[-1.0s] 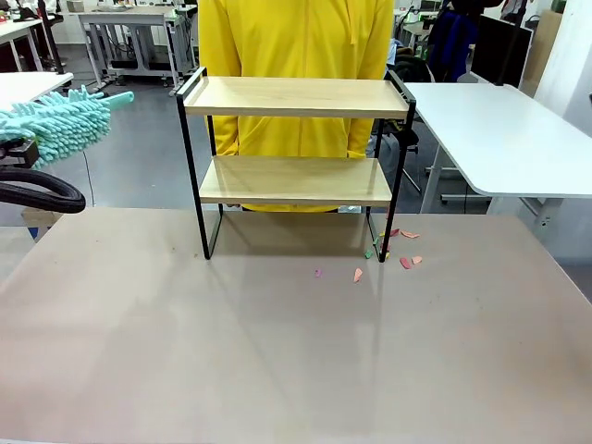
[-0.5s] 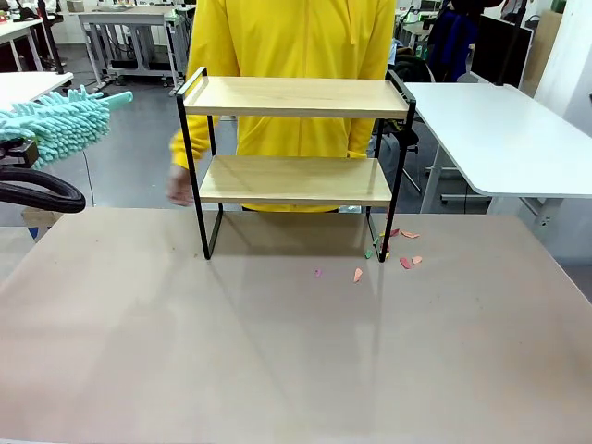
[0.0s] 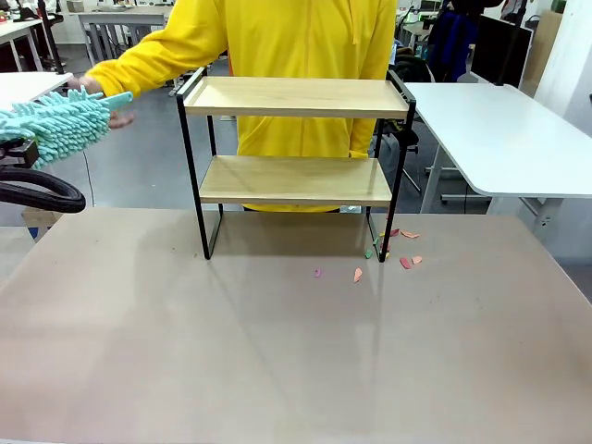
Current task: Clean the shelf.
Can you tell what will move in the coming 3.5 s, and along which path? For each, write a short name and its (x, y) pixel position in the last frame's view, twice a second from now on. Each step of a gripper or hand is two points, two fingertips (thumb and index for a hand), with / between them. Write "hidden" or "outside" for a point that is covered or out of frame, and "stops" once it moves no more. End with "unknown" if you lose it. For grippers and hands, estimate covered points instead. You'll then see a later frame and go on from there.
turquoise microfiber duster: (54, 128) (54, 128) (56, 127) (60, 127) (67, 130) (80, 139) (100, 163) (113, 178)
human hand: (70, 85)/(98, 122) (99, 99)/(113, 119) (100, 98)/(114, 118) (105, 98)/(120, 118) (115, 98)/(129, 118) (120, 108)/(132, 125) (118, 130)/(125, 140) (117, 143)/(121, 150)
robot's left gripper: (34, 136)/(25, 134) (35, 136)/(25, 134) (46, 139)/(7, 132) (27, 124)/outside outside outside outside outside

